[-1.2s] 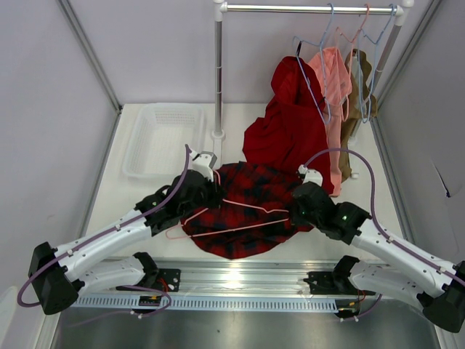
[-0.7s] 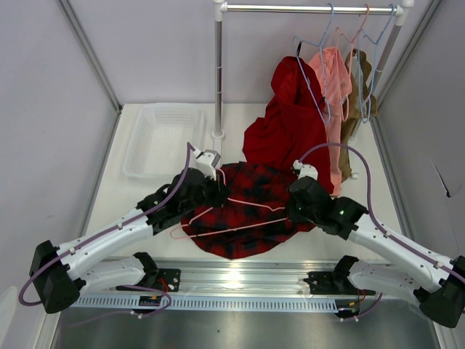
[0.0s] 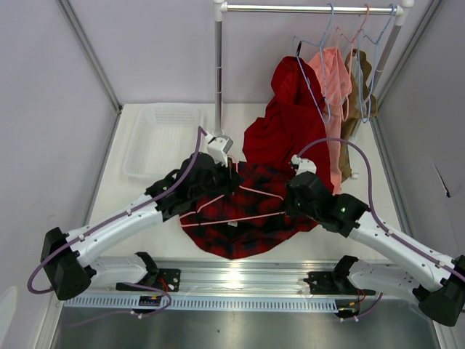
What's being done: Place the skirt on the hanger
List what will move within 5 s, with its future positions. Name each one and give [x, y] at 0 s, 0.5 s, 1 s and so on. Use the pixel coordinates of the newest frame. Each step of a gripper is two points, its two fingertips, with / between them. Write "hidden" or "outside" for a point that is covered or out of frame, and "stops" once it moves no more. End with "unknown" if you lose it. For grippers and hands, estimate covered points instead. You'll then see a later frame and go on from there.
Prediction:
pink wire hanger: [240, 201] [240, 184] [240, 170] [240, 166] [240, 164] [240, 164] [240, 165] [240, 165] [240, 166] [246, 162] [259, 152]
robot's left gripper: [242, 178]/[242, 178] [243, 158]/[243, 158] [247, 147]/[247, 147] [245, 140]/[245, 140] [241, 142]/[241, 142] [241, 142]/[241, 142] [242, 144]/[242, 144] [242, 143]/[242, 143] [243, 144]/[243, 144] [236, 140]/[245, 145] [224, 119]/[239, 127]
robot's right gripper: [283, 204]/[283, 204] [282, 193]/[283, 193] [270, 193]/[283, 184] [266, 191]/[279, 177] [279, 199]/[294, 186] [260, 165]/[274, 147] [249, 162]/[253, 148] [240, 171]/[242, 158] [239, 165]/[239, 163] [237, 164]/[237, 164] [252, 149]/[252, 149]

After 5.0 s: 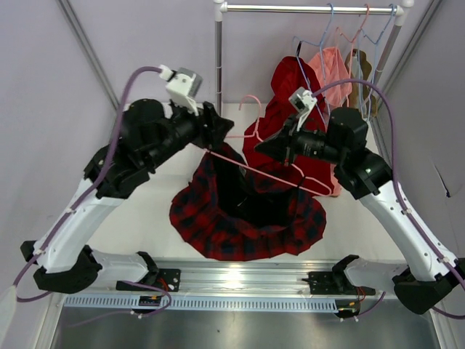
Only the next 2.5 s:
red and black plaid skirt: [246, 208] [264, 170] [270, 148] [263, 132] [256, 123] [256, 124]
pink wire hanger: [260, 151] [281, 113] [280, 76] [273, 61] [269, 57] [269, 60]
robot's left gripper: [215, 114]/[232, 121] [125, 93]/[143, 95] [144, 108]/[161, 110] [155, 122]/[171, 124] [159, 126]/[175, 129] [159, 125]/[176, 129]
robot's right gripper: [256, 146]/[256, 146] [284, 100]/[284, 100] [279, 63]/[279, 63] [268, 31]/[268, 31] [270, 47]/[270, 47] [265, 48]/[290, 54]

